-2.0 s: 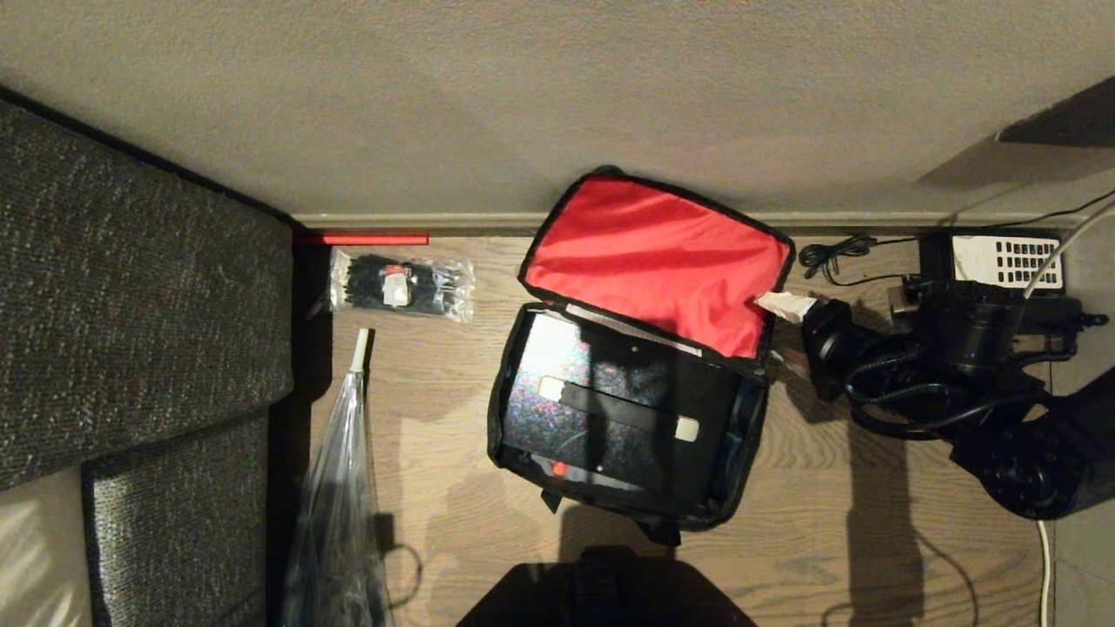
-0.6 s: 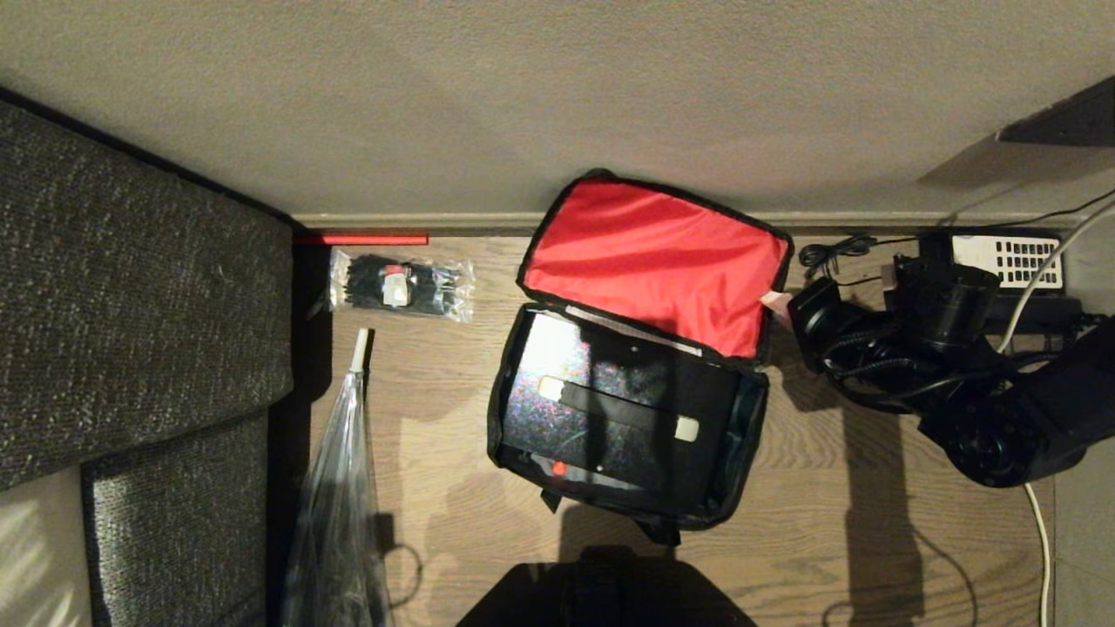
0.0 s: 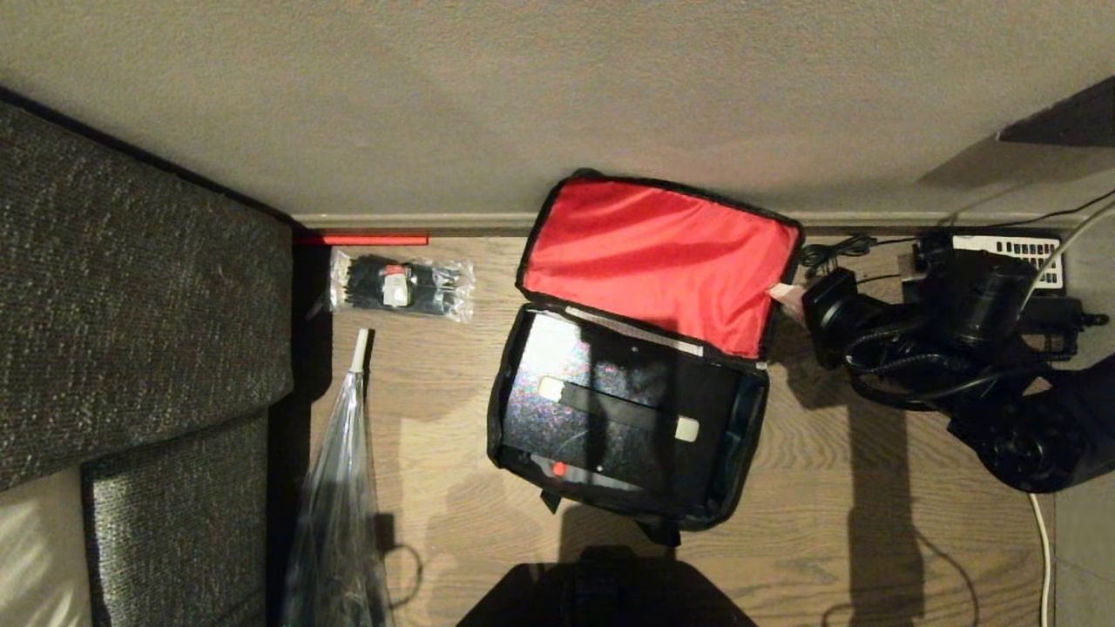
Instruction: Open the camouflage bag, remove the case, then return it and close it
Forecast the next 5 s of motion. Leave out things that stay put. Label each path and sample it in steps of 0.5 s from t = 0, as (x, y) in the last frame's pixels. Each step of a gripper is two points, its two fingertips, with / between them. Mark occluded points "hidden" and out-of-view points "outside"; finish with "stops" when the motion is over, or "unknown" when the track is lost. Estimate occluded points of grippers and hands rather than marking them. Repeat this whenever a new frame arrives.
camouflage bag with red lining: (641, 352) (645, 352) (645, 354) (641, 376) (637, 397) (630, 412) (630, 399) (647, 366) (634, 366) stops
robot's right gripper: (769, 294)/(769, 296) (772, 321)/(773, 323) (764, 353)/(765, 356) (758, 388)/(759, 390) (755, 433)/(756, 435) (750, 462)/(752, 464) (725, 489)/(749, 512) (705, 515)/(754, 552) (720, 396)/(766, 449) (752, 305)/(788, 367) (752, 286)/(777, 354)

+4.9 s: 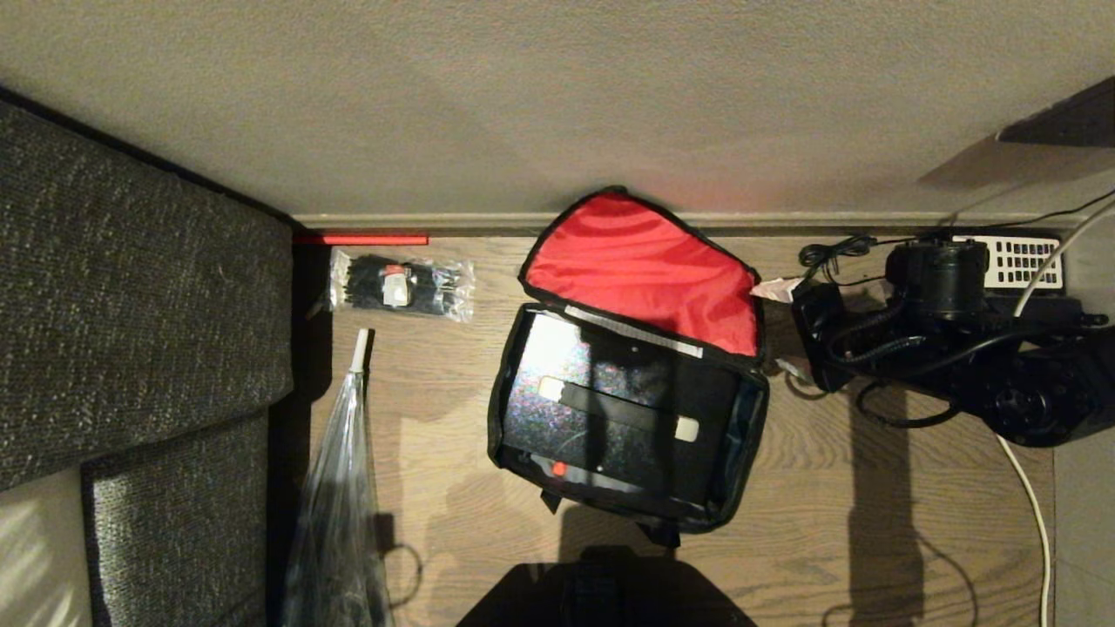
camouflage bag with red lining: (634, 366) (634, 366) (634, 366) (634, 366) (634, 367) (636, 369) (634, 384) (631, 403) (626, 413) (619, 417) (617, 416)
robot's right gripper: (751, 295)/(780, 361) (748, 272)/(766, 341) (740, 269)/(757, 336) (741, 276)/(751, 316) (749, 293)/(749, 295) (759, 294)/(760, 296) (761, 351)/(763, 353) (743, 403)/(745, 405) (738, 446)/(740, 448) (733, 473)/(735, 475) (717, 506)/(745, 534)

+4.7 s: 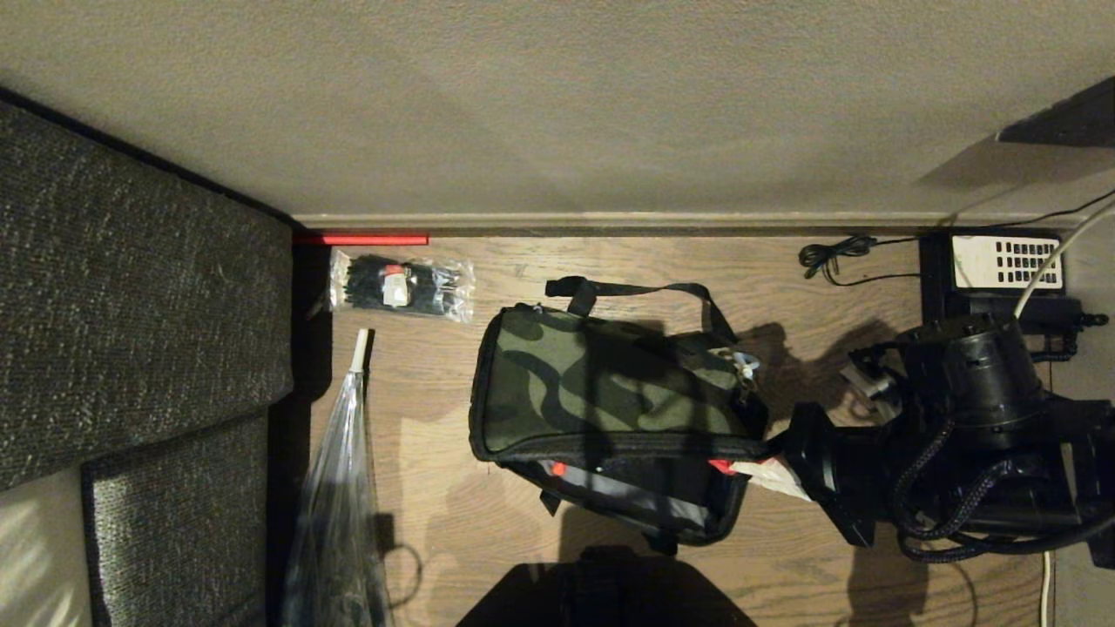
robot's right gripper: (733, 485)/(735, 487) (710, 509)/(751, 547) (704, 559)/(770, 611) (720, 541)/(771, 585) (763, 549)/(765, 550) (870, 491)/(872, 492) (1044, 501)/(1046, 503) (788, 378)/(787, 378) outside outside outside

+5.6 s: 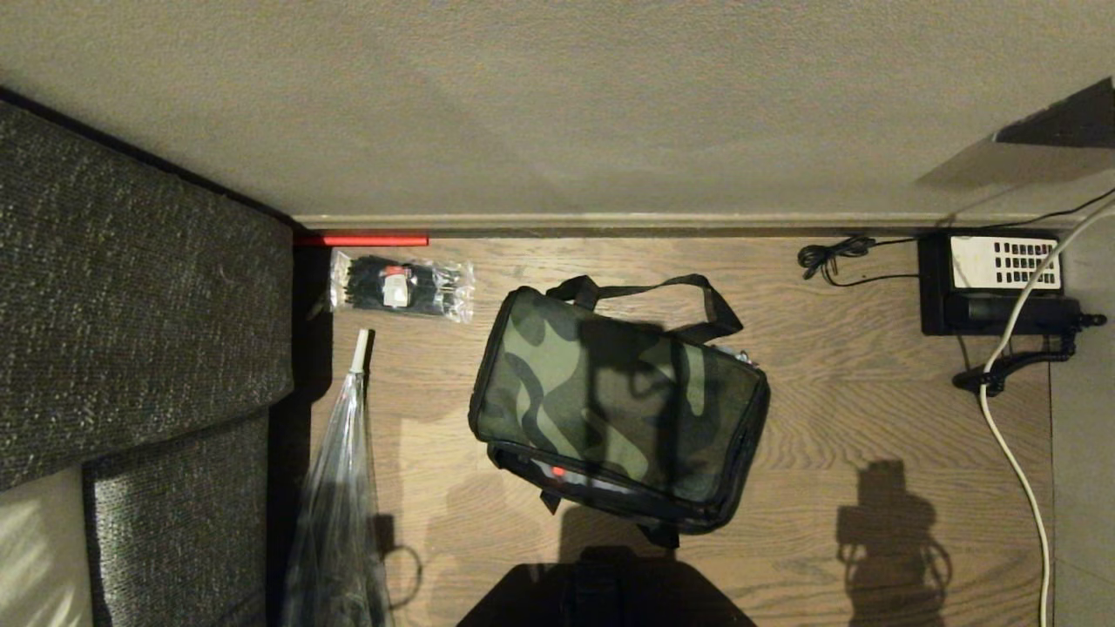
camouflage bag with red lining: (618, 409) (616, 415) (611, 428) (609, 441) (607, 459) (606, 478) (605, 498) (604, 518) (603, 537) (603, 558) (603, 579)

